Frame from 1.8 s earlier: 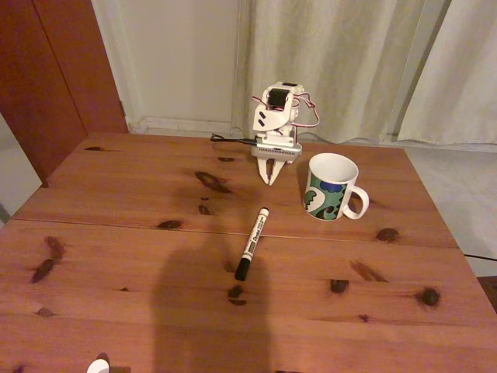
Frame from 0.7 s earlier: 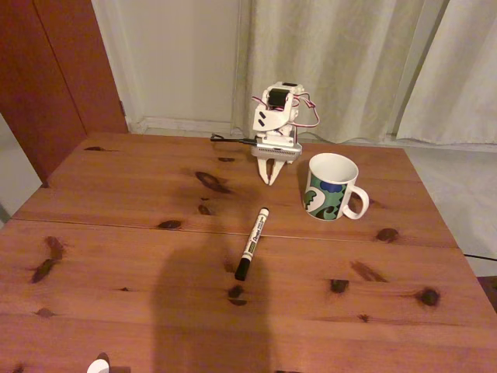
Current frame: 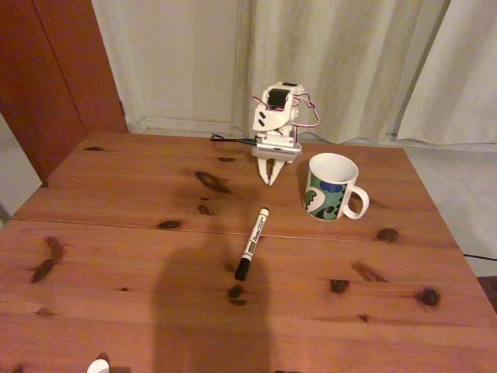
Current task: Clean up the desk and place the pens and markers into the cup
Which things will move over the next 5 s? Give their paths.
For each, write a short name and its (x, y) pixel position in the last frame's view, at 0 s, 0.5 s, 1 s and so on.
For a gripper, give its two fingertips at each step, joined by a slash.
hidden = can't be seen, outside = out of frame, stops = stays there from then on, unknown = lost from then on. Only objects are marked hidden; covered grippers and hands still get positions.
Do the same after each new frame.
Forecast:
white marker with black cap: (253, 243) (253, 243) (253, 243) (253, 243) (253, 243) (253, 243) (253, 243) (253, 243) (254, 244) (257, 244) (257, 216)
gripper: (266, 183)/(266, 183) (267, 183)/(267, 183) (271, 184)/(271, 184) (267, 180)/(267, 180) (265, 182)/(265, 182) (252, 215)/(252, 215) (252, 228)/(250, 236) (269, 230)/(269, 241) (268, 236)/(268, 246) (264, 241)/(264, 244) (260, 229)/(259, 231)

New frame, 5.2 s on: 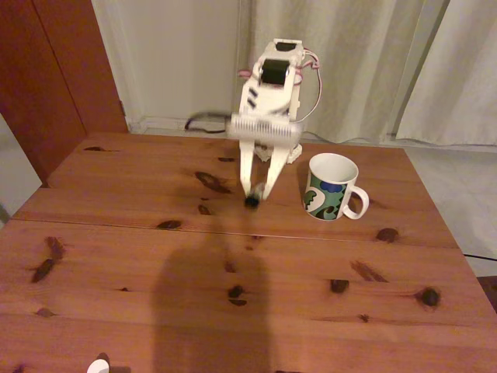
white marker with black cap: (255, 197) (334, 154) (338, 139) (346, 135) (350, 141) (346, 151) (338, 171) (332, 188) stops
gripper: (260, 205)/(260, 206) (333, 173)/(334, 170) (340, 159)/(342, 156) (348, 146)/(350, 142) (352, 153)/(354, 149) (348, 159)/(350, 155) (349, 159)/(351, 151) (309, 147)/(309, 147) (288, 162)/(288, 162) (280, 190)/(280, 190) (276, 187)/(276, 187)

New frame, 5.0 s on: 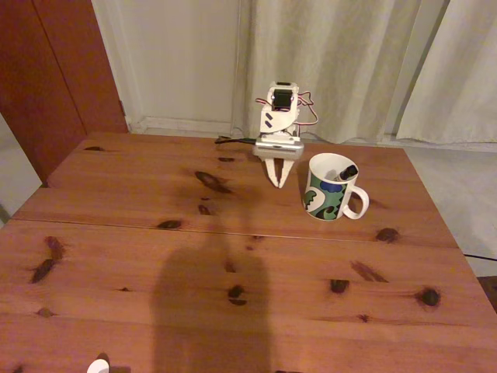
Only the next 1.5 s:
gripper: (276, 187)/(276, 187) (259, 184)/(259, 184) stops

